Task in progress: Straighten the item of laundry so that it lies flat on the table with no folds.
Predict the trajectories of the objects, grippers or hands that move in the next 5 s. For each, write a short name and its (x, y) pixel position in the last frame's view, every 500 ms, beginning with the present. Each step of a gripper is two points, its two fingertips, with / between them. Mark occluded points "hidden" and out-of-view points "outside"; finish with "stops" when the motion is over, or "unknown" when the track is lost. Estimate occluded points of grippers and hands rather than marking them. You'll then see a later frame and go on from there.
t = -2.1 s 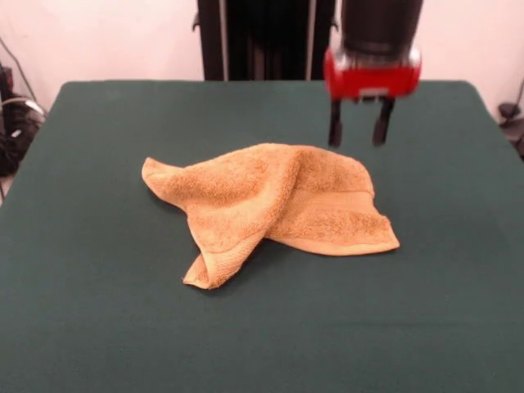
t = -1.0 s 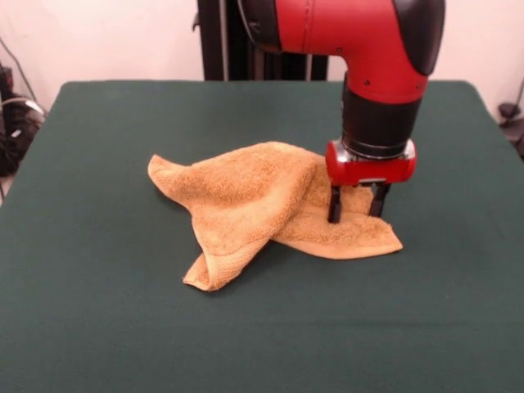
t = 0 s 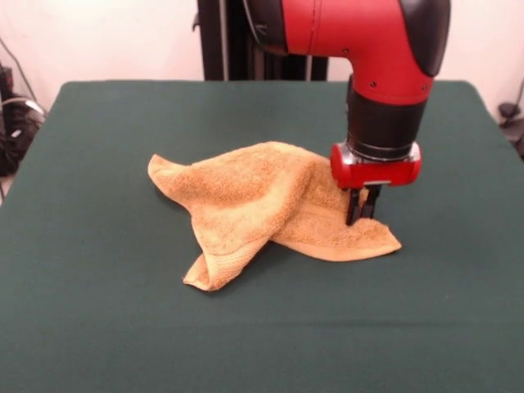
orange towel: (273, 205) (282, 197) (310, 186) (358, 171) (427, 123) (443, 75) (422, 206) (416, 241) stops
gripper: (361, 224)/(361, 224) (367, 205)/(367, 205) (402, 123)/(402, 123) (422, 82)/(422, 82) outside outside outside outside outside (412, 67)/(360, 65) (400, 126)/(356, 122)

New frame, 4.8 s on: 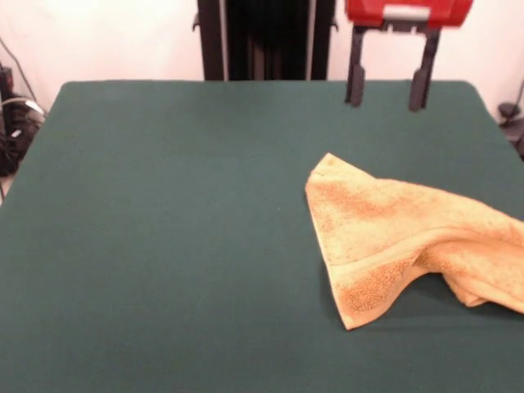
gripper: (407, 114)/(361, 110) (383, 170)/(344, 165) (370, 205)/(334, 200) (366, 214)/(332, 209) (372, 222)/(339, 217) (372, 235)/(339, 230) (381, 205)/(346, 201) (389, 163)/(355, 159) (385, 162)/(354, 159) (387, 172)/(357, 170) (391, 181)/(362, 179)

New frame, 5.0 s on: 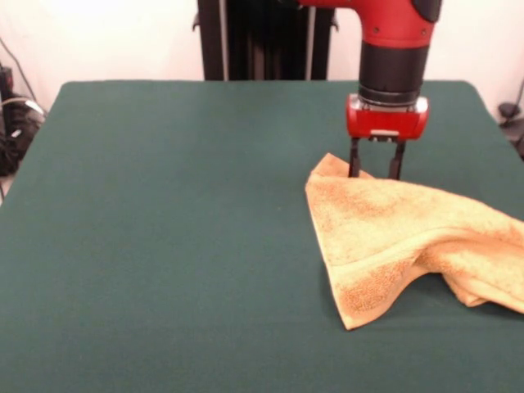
orange towel: (416, 241) (415, 241) (415, 241) (414, 241) (413, 239) (396, 226) (332, 193) (295, 198) (282, 215) stops
gripper: (391, 180)/(362, 178) (386, 187)/(357, 185) (385, 187)/(357, 185) (369, 189)/(366, 189) (367, 189)/(367, 189) (369, 145)/(369, 145) (318, 72)/(318, 72) (283, 62)/(283, 62) (296, 67)/(296, 67) (321, 69)/(321, 69) (349, 109)/(349, 109)

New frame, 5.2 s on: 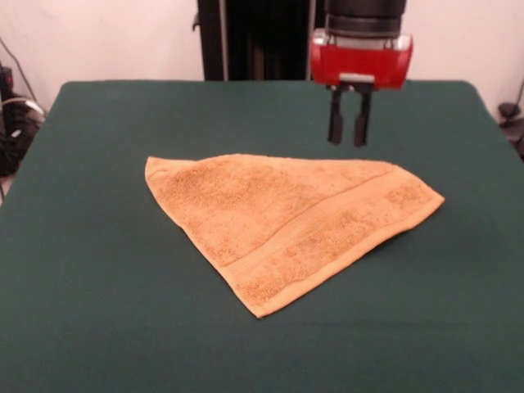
gripper: (355, 149)/(342, 148) (360, 173)/(325, 169) (349, 190)/(313, 185) (322, 236)/(287, 229) (315, 272)/(282, 266) (315, 272)/(282, 267) (275, 219)/(237, 212) (149, 149)/(104, 136) (138, 152)/(95, 139) (244, 168)/(205, 159) (289, 169)/(250, 161)

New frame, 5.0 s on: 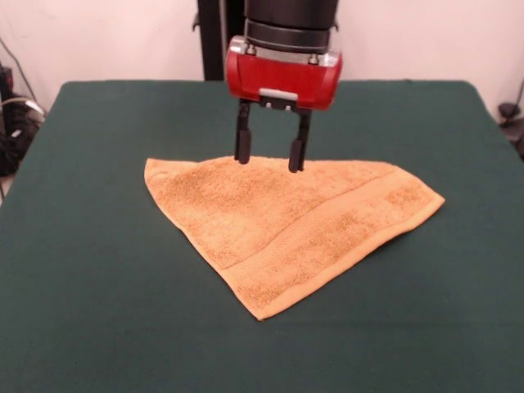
orange towel: (282, 218) (282, 218) (282, 218) (282, 218) (282, 218) (282, 218) (282, 219) (282, 219) (285, 220) (291, 226) (279, 266)
gripper: (290, 168)/(251, 161) (281, 172)/(243, 164) (280, 178)/(242, 171) (278, 212)/(241, 205) (275, 262)/(243, 255) (281, 274)/(249, 268) (263, 272)/(262, 271) (263, 272)/(263, 272) (270, 262)/(270, 262) (289, 215)/(289, 215) (247, 219)/(247, 219)

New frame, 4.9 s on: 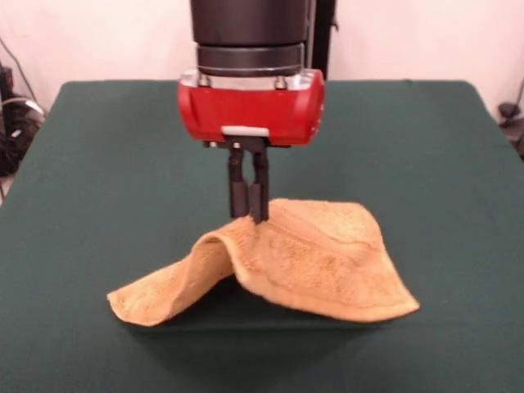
orange towel: (279, 264) (274, 285) (271, 301) stops
gripper: (254, 217)/(254, 217) (250, 228)/(248, 228) (279, 242)/(225, 240) (292, 250)/(236, 249) (295, 258)/(240, 257) (303, 266)/(251, 265) (377, 244)/(328, 245) (472, 206)/(425, 210) (473, 222)/(425, 225) (404, 257)/(357, 256) (375, 276)/(329, 274)

